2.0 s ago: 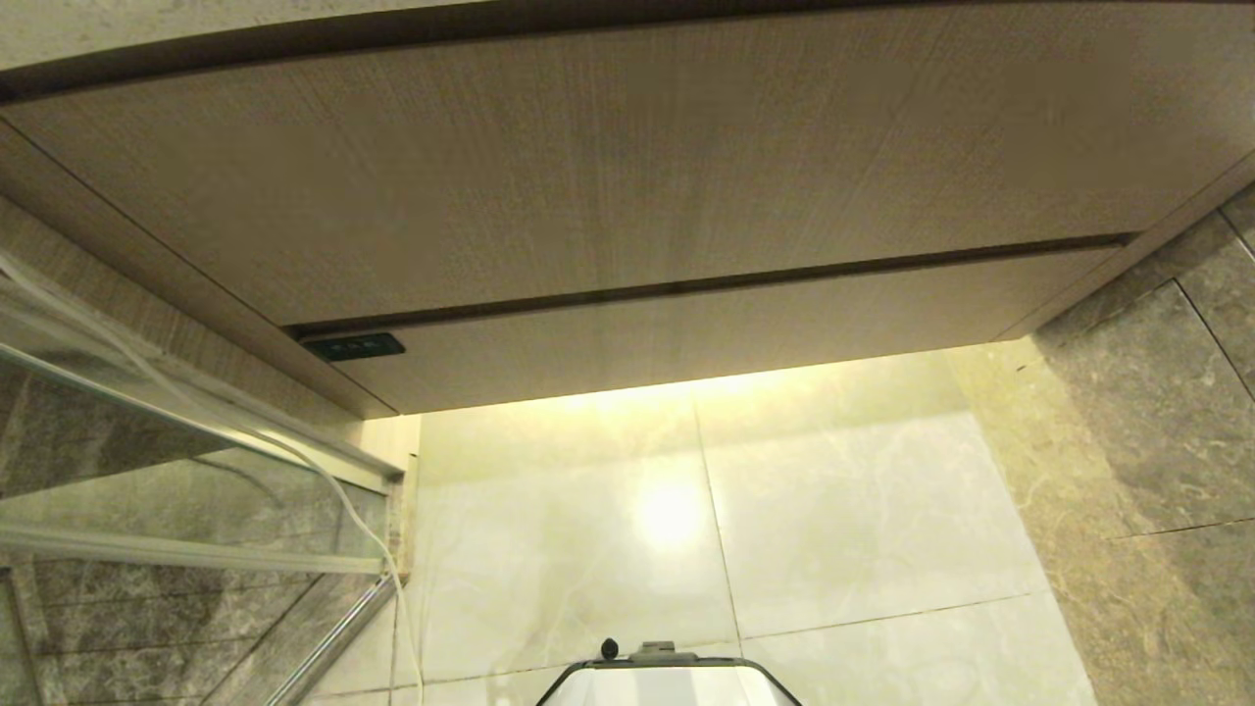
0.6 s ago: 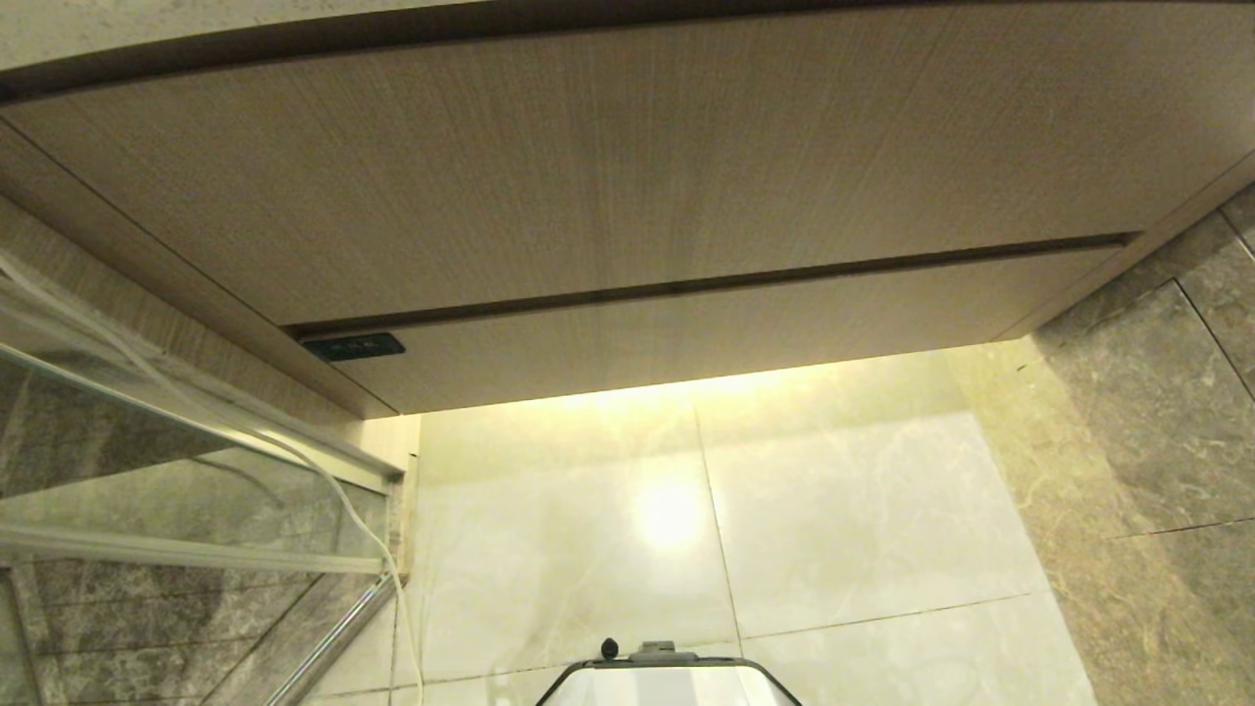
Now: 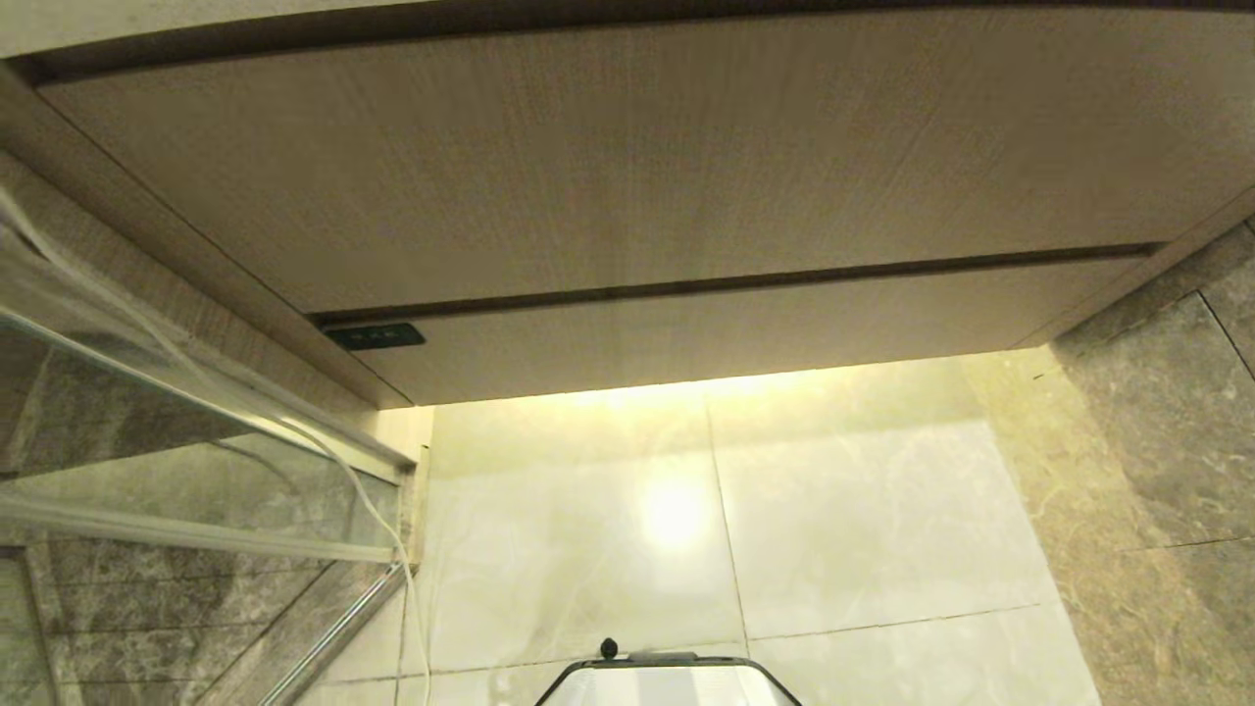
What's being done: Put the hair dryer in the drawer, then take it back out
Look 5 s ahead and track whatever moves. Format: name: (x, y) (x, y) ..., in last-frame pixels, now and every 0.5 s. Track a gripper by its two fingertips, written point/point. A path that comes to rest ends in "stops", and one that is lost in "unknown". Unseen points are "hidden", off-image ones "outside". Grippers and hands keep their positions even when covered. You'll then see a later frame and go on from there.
wooden drawer: (730, 333) (875, 369) (882, 378) stops
robot's right gripper: outside outside outside outside outside outside outside (1176, 606)/(1174, 601) (1090, 537)/(1089, 531) (1018, 523)/(1004, 442) (946, 507)/(935, 404)

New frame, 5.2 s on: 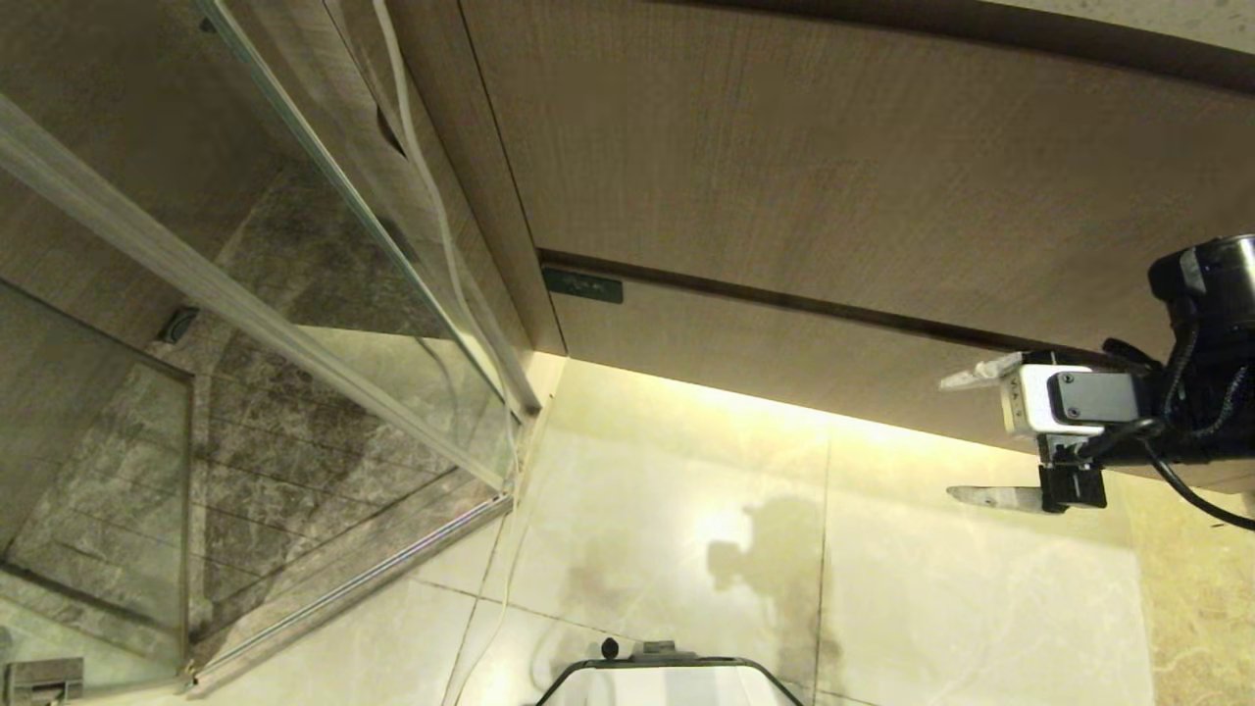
robot's right gripper: (947, 496)/(933, 391) (945, 472)/(933, 369) (939, 461)/(941, 365) (913, 435)/(925, 343) (897, 420)/(915, 332) (893, 426)/(914, 339) (901, 438)/(929, 347) (901, 428)/(935, 337) (891, 425)/(924, 338) (878, 411)/(912, 328) (869, 407)/(905, 328)

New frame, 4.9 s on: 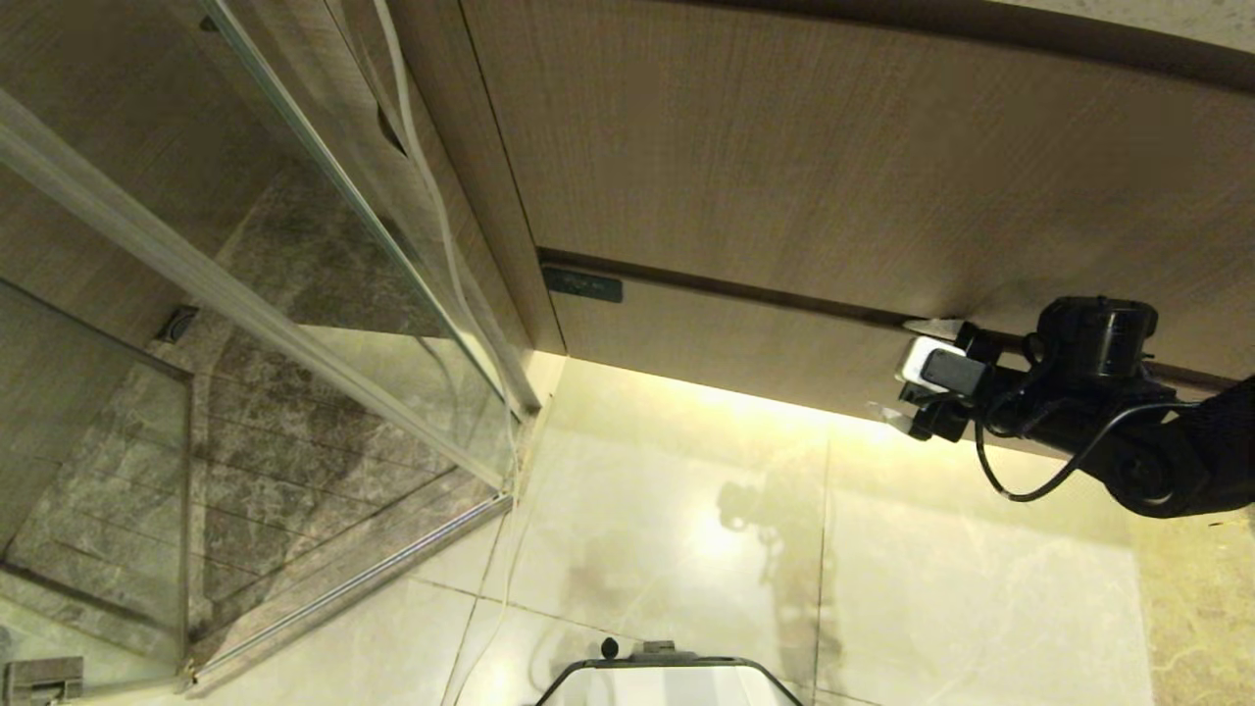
wooden drawer: (882, 378) (882, 381) (881, 390) (878, 412) (876, 433) (875, 452) (875, 468) (876, 483) (876, 497) (876, 508) (876, 508)
white hair dryer: hidden hidden hidden hidden hidden (683, 459) (680, 483) (677, 507) (673, 528) (671, 541) (671, 541)
robot's right gripper: (870, 407)/(905, 327) (888, 443)/(919, 364) (913, 469)/(942, 387) (933, 498)/(960, 413) (977, 575)/(1000, 480) (1078, 662)/(1133, 558) outside outside outside (1177, 608)/(1179, 605) (1019, 489)/(1020, 487)

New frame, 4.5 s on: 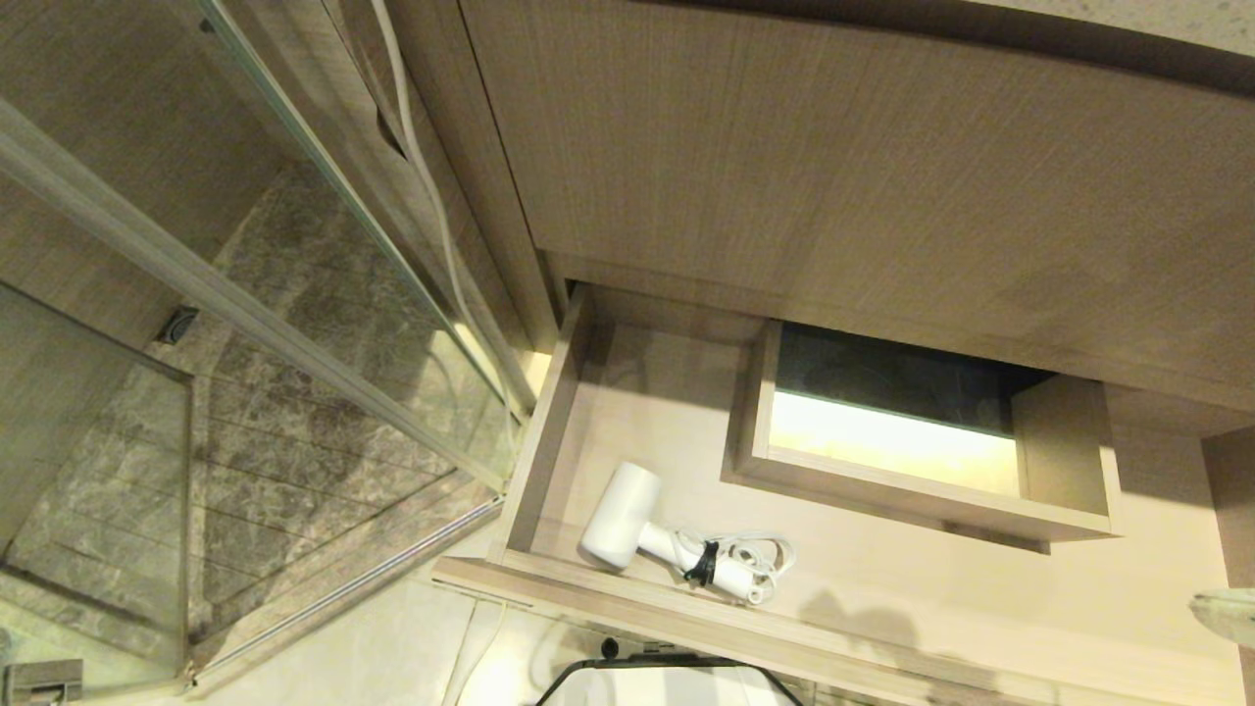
robot's right gripper: (1187, 616)/(1189, 613) (1025, 495)/(1026, 493) (1005, 492)/(1006, 489) (902, 554)/(903, 551) (766, 559)/(783, 509) (732, 589)/(761, 494) (768, 624)/(804, 509) (782, 625)/(804, 491) (757, 627)/(780, 496) (713, 648)/(736, 518) (624, 552)/(671, 450)

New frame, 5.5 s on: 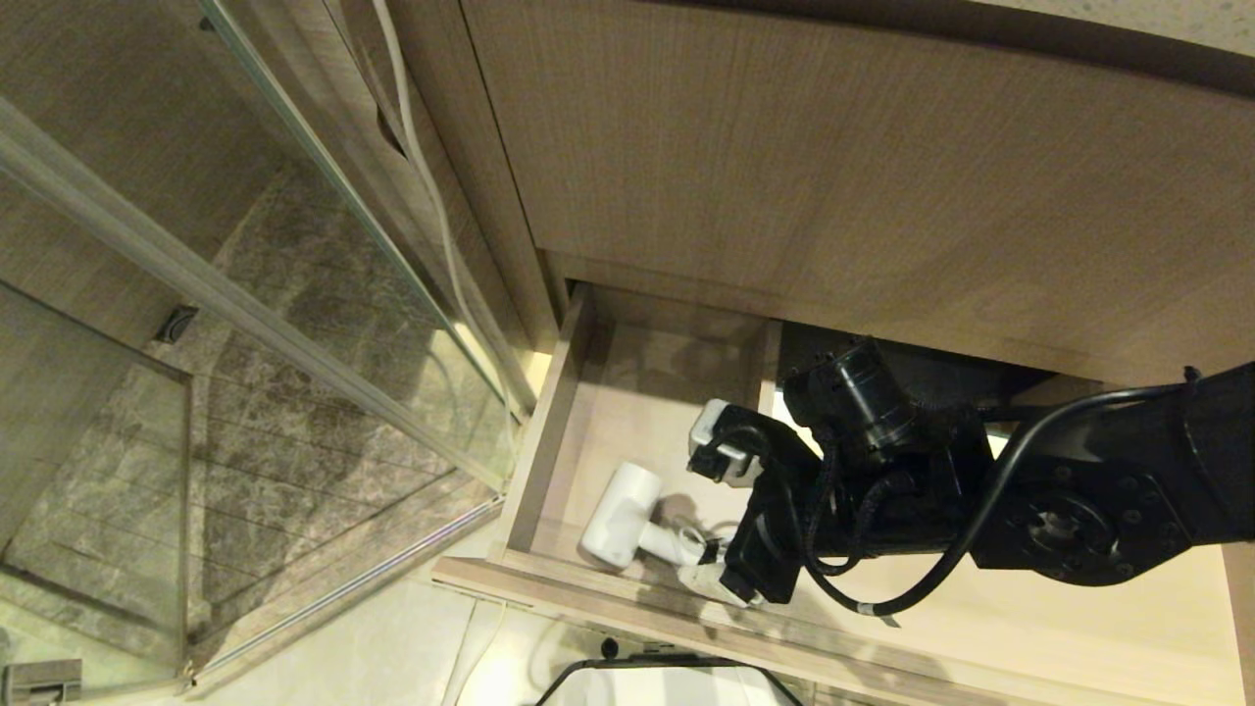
wooden drawer: (876, 508) (876, 508) (876, 508) (876, 508) (876, 508) (876, 508) (876, 508) (876, 508) (876, 508) (876, 506) (875, 481)
white hair dryer: (671, 541) (671, 541) (671, 541) (671, 541) (671, 541) (671, 541) (671, 541) (671, 541) (671, 541) (671, 539) (669, 512)
robot's right gripper: (679, 591)/(723, 491) (740, 577)/(792, 493) (841, 603)/(883, 532) (1027, 544)/(1029, 542) (1138, 618)/(1140, 616) outside outside stops

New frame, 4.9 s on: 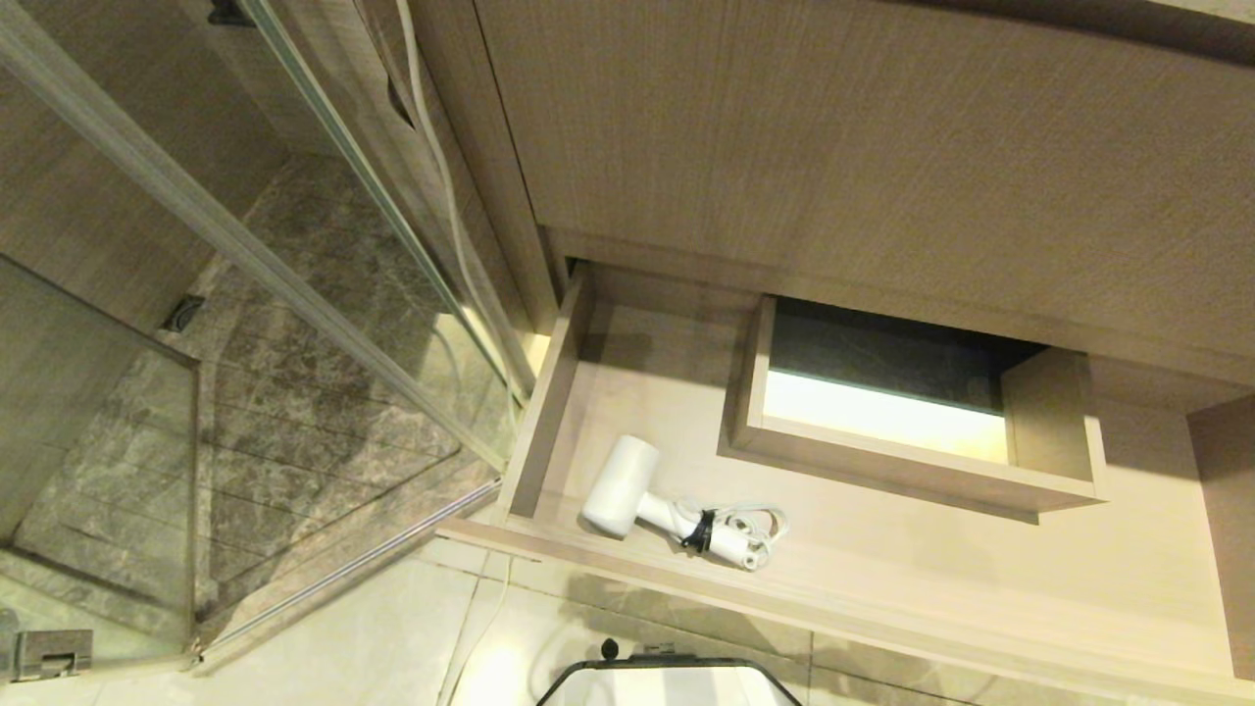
wooden drawer: (875, 481) (875, 481) (919, 504) (968, 528) (1010, 545) stops
white hair dryer: (669, 512) (669, 512) (757, 531) (851, 556) (918, 586) stops
robot's right gripper: outside outside outside outside outside outside outside outside outside (1149, 595)/(1148, 592) (977, 498)/(977, 496)

